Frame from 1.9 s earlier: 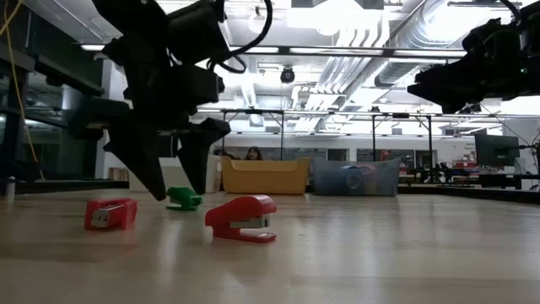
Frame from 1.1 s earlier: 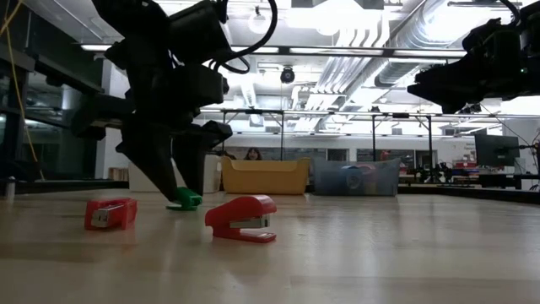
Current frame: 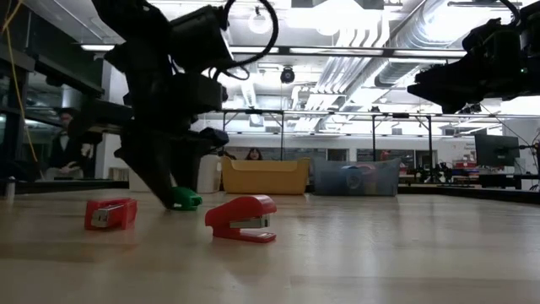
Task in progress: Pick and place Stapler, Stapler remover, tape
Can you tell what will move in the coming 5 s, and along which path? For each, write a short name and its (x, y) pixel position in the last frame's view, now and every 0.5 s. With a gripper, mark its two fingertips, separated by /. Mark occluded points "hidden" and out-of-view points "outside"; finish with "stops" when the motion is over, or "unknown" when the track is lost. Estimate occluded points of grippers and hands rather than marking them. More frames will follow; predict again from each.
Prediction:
green stapler: (184, 198) (185, 195) (190, 179) (198, 156) (198, 150) (195, 150) hidden hidden hidden hidden hidden
robot's left gripper: (188, 201)/(170, 204) (189, 204)/(172, 206) (186, 199)/(175, 200) (198, 153)/(191, 154) (195, 153)/(192, 155) (188, 150)/(187, 152) (174, 163)/(175, 165) (169, 172)/(171, 174) (168, 167)/(175, 170) (162, 147)/(165, 149) (170, 134)/(161, 134)

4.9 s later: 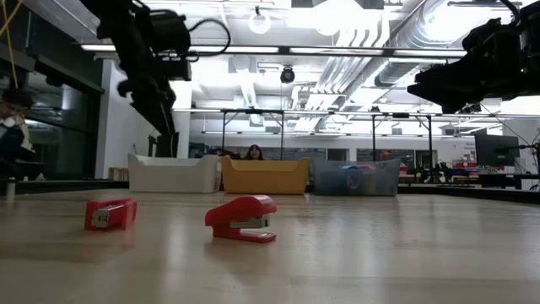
robot's left gripper: (170, 134)/(164, 135) (172, 127)/(156, 126) (170, 117)/(147, 116) (166, 113)/(139, 113) (164, 140)/(129, 141) (144, 154)/(93, 160) (123, 189)/(59, 200) (141, 205)/(82, 221) (163, 196)/(110, 216) (154, 194)/(92, 215) (130, 229)/(77, 245)

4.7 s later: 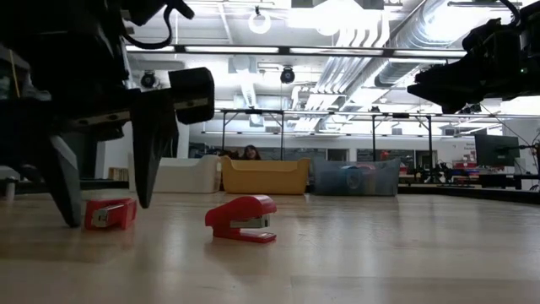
red stapler: (111, 214) (108, 214) (126, 211) (185, 189) (207, 156) (189, 149) (184, 156) (185, 158) (185, 164) hidden hidden
robot's left gripper: (132, 218)/(63, 237) (123, 234)/(83, 245) (134, 230)/(100, 239) (208, 184)/(189, 193) (214, 157)/(205, 163) (194, 143)/(190, 148) (188, 156)/(190, 158) (186, 157)/(189, 159) (185, 157)/(189, 160) (192, 152)/(197, 154) (216, 126)/(212, 127)

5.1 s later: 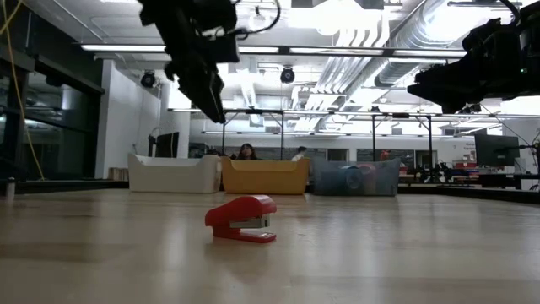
red stapler: (241, 219) (241, 219) (241, 219) (241, 219) (241, 219) (243, 219) (243, 219) (247, 192) (227, 143) (196, 130) (171, 145)
robot's left gripper: (220, 123)/(214, 123) (219, 111)/(197, 110) (225, 131)/(188, 138) (246, 166)/(201, 170) (249, 190)/(199, 197) (270, 222)/(226, 236) (261, 226)/(228, 236) (264, 216)/(254, 219) (222, 132)/(220, 135) (199, 126)/(198, 131) (168, 139)/(168, 144)

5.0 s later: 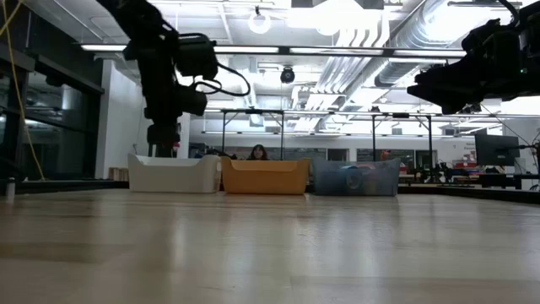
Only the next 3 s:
robot's left gripper: (168, 139)/(168, 144) (180, 154)/(181, 157) (186, 155)/(187, 159) (202, 138)/(202, 147) (177, 85)/(165, 94) (131, 58)/(111, 64) (128, 58)/(104, 65)

